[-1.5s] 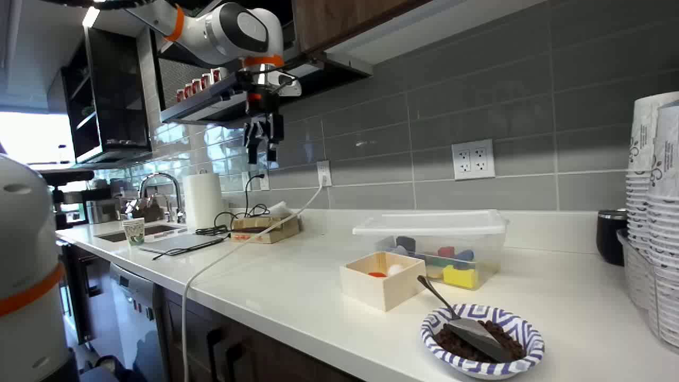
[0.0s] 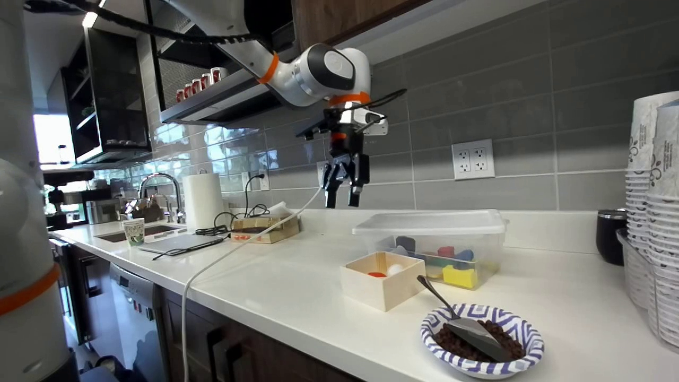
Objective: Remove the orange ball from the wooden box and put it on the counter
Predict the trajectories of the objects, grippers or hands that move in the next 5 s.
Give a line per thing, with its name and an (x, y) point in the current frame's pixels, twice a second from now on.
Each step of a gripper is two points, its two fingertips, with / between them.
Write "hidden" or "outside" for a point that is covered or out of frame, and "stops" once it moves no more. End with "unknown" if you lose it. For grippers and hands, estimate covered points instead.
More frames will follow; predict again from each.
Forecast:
orange ball: (377, 284) (377, 284) (377, 284) (377, 284) (377, 284) (376, 282) (375, 273) (373, 263) (367, 246) (335, 234) (317, 244)
translucent white plastic lid: (432, 222) (432, 222) (432, 222) (434, 210) (438, 222) (440, 230) stops
gripper: (353, 205)/(331, 207) (389, 235)/(364, 232) (392, 257)/(368, 249) (391, 269)/(368, 260) (390, 274)/(367, 264) (390, 283)/(367, 272) (385, 288)/(375, 282) (384, 283)/(376, 278) (375, 247)/(367, 243) (343, 234)/(335, 231) (322, 243)/(314, 241)

